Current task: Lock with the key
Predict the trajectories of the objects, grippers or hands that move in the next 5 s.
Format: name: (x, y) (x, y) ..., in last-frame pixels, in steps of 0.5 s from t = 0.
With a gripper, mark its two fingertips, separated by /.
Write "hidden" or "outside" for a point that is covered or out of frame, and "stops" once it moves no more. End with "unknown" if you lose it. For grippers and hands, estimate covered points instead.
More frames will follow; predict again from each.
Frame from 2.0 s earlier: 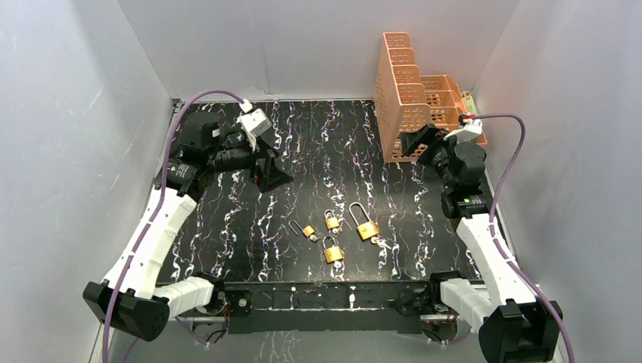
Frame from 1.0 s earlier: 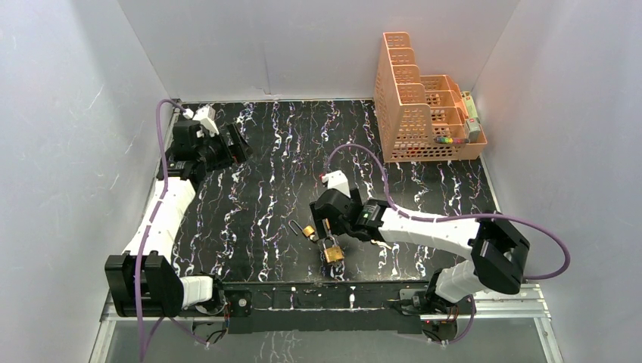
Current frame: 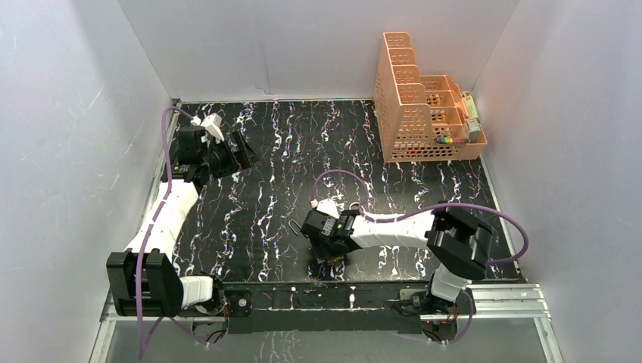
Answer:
medium brass padlock: (332, 251) (332, 251) hidden hidden (300, 178) (301, 170) (303, 161) (305, 144) (309, 142) (318, 142) (327, 142)
silver key of medium padlock: (338, 265) (338, 265) hidden hidden hidden hidden (317, 163) (321, 146) (325, 144) hidden hidden
robot's left gripper: (237, 167)/(260, 157) (238, 168)/(261, 159) (255, 167)/(273, 158) (277, 169)/(287, 155) (298, 176)/(303, 171) (300, 171)/(300, 170) (298, 157)/(299, 156) (300, 139)/(300, 139) (301, 139)/(301, 140) (301, 139)/(301, 141) (286, 132)/(288, 144)
robot's right gripper: (323, 257)/(343, 250) (326, 257)/(340, 253) (318, 221)/(330, 213) (312, 193)/(319, 182) (302, 185)/(308, 173) (302, 184)/(308, 172) (337, 161)/(349, 140) (327, 168)/(331, 141) (314, 166)/(316, 138) (309, 146)/(309, 144) (332, 147)/(332, 144)

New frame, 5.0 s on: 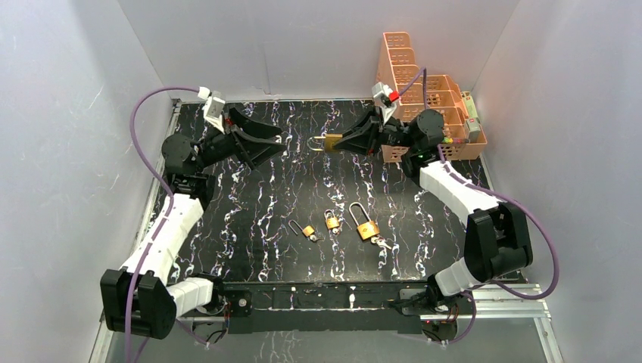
medium brass padlock: (327, 142) (323, 149) (322, 149) (320, 149) (319, 149) (319, 148) (314, 144) (309, 140) (303, 136) (301, 139) (311, 141)
robot's left gripper: (282, 129)/(286, 144) (296, 146)/(296, 150) (302, 151)/(300, 165) (303, 150)/(301, 163) (306, 158)/(306, 159) (306, 154)/(306, 155) (304, 151)/(304, 152) (299, 148)/(299, 149) (297, 141)/(297, 143) (298, 144)/(299, 146) (295, 153)/(295, 154)
robot's right gripper: (332, 144)/(332, 141) (328, 151)/(326, 148) (328, 148)/(326, 145) (327, 149)/(325, 146) (326, 148)/(325, 145) (324, 145)/(323, 143) (317, 143)/(316, 140) (307, 139)/(306, 137) (298, 135)/(297, 133) (294, 133)/(293, 130) (300, 146)/(300, 143)

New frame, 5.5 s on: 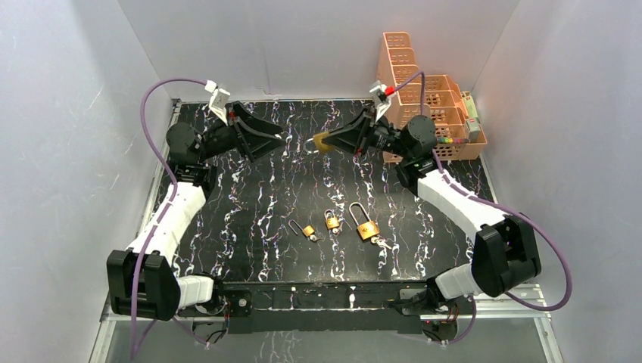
medium brass padlock: (320, 143) (320, 135) (319, 128) (319, 127) (319, 128) (317, 128) (315, 127) (314, 128) (283, 123) (232, 146) (230, 168)
silver key of medium padlock: hidden hidden hidden hidden hidden (333, 124) (332, 123) (331, 125) (335, 122) (286, 142) (258, 162)
robot's left gripper: (282, 127)/(286, 139) (298, 125)/(301, 137) (302, 127)/(305, 137) (308, 130)/(310, 136) (310, 132)/(310, 133) (304, 131)/(305, 132) (305, 132)/(305, 132) (305, 131)/(305, 132) (262, 124)/(263, 125) (224, 163)/(225, 163) (228, 177)/(229, 177)
robot's right gripper: (323, 137)/(324, 134) (324, 126)/(324, 124) (324, 122)/(324, 120) (324, 121)/(324, 119) (324, 122)/(324, 118) (339, 122)/(342, 111) (335, 122)/(337, 115) (331, 121)/(331, 121) (369, 112)/(369, 112) (272, 149)/(272, 149) (252, 167)/(252, 167)

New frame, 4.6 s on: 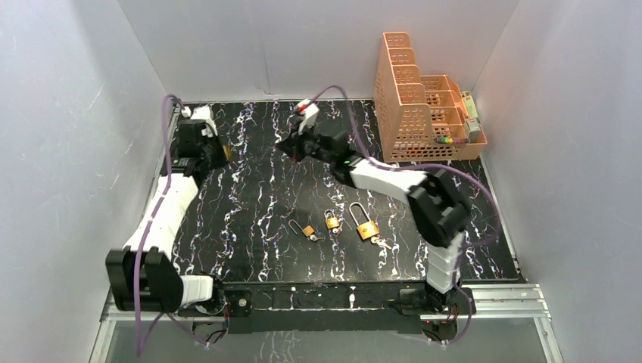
medium brass padlock: (226, 152) (230, 171) (233, 176) stops
small long-shackle brass padlock: (303, 229) (303, 229) (303, 229) (303, 229) (303, 229) (303, 229) (303, 229) (297, 231) (303, 207) (304, 196) (305, 187)
silver key of medium padlock: (275, 147) (255, 164) (246, 178) (247, 180) (247, 180) (247, 180) (247, 180) (247, 180) (247, 180) hidden hidden
silver key of small padlock: (314, 238) (314, 238) (314, 238) (314, 238) (314, 238) hidden hidden hidden hidden hidden (320, 194)
robot's left gripper: (223, 156)/(225, 155) (227, 177)/(229, 177) (229, 175)/(230, 174) (221, 167)/(236, 165) (212, 142)/(242, 136) (214, 139)/(244, 133) (217, 144)/(246, 138) (227, 159)/(254, 152) (268, 156)/(281, 159) (288, 172)/(285, 193) (288, 169)/(286, 192)
robot's right gripper: (277, 144)/(277, 144) (255, 168)/(255, 168) (242, 174)/(244, 173) (259, 180)/(271, 174) (282, 218)/(298, 200) (305, 233)/(320, 218) (305, 238)/(316, 226) (300, 234)/(306, 227) (314, 195)/(318, 189) (314, 188)/(314, 185) (316, 186)/(315, 184)

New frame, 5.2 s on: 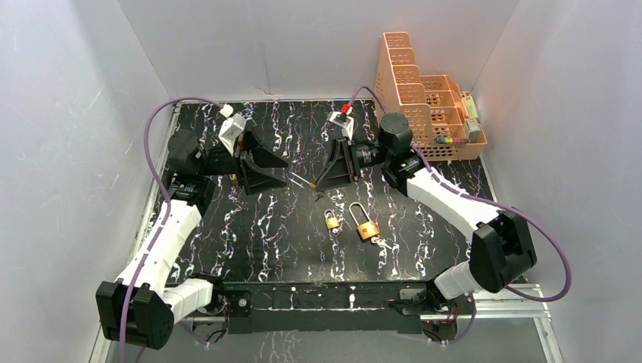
small long-shackle brass padlock: (305, 183) (304, 183) (305, 179) (305, 154) (305, 138) (305, 138) (301, 134) (303, 138) (304, 140) (303, 138) (302, 135)
silver key of small padlock: (320, 194) (321, 194) (322, 188) (324, 160) (325, 141) (325, 141) hidden hidden hidden hidden hidden
robot's left gripper: (288, 164)/(287, 181) (291, 175)/(291, 176) (291, 177)/(290, 179) (287, 138)/(288, 139) (286, 133)/(287, 135) (287, 133)/(287, 134) (286, 127)/(286, 148) (285, 137)/(282, 163) (284, 129)/(283, 153) (285, 130)/(285, 147) (286, 134)/(286, 135)
robot's right gripper: (315, 187)/(313, 185) (315, 187)/(312, 186) (320, 187)/(312, 180) (324, 171)/(329, 139) (313, 154)/(318, 131) (313, 140)/(314, 135) (312, 129)/(312, 129) (317, 135)/(317, 135) (314, 134)/(314, 134) (313, 130)/(313, 130) (310, 129)/(310, 129)

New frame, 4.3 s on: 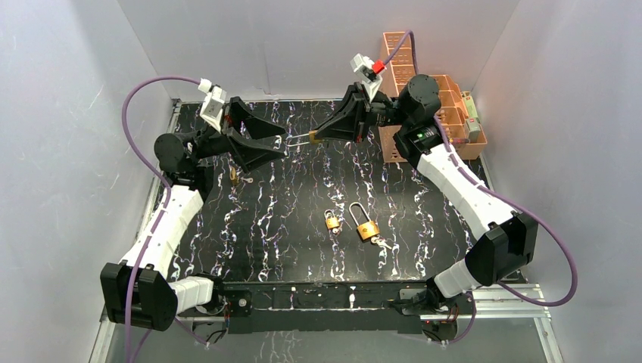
small long-shackle brass padlock: (304, 138) (302, 136) (301, 134) (299, 132) (293, 129) (294, 126) (292, 134) (294, 137) (289, 137) (281, 135) (261, 147)
silver key of small padlock: hidden hidden hidden hidden hidden hidden (310, 135) (312, 139) (323, 137) (336, 133) (317, 144)
robot's left gripper: (284, 129)/(284, 150) (285, 128)/(285, 143) (286, 134)/(286, 135) (286, 134)/(286, 135) (284, 132)/(284, 133) (279, 124)/(280, 125) (279, 135)/(279, 136) (279, 136)/(280, 137) (280, 135)/(280, 136) (279, 136)/(279, 137) (262, 134)/(263, 134)
robot's right gripper: (314, 132)/(314, 132) (312, 130)/(312, 130) (309, 129)/(309, 129) (306, 128)/(306, 128) (298, 124)/(298, 124) (304, 136)/(303, 121) (319, 148)/(323, 127) (317, 149)/(315, 135) (312, 145)/(310, 135) (311, 140)/(311, 140) (342, 132)/(342, 132)

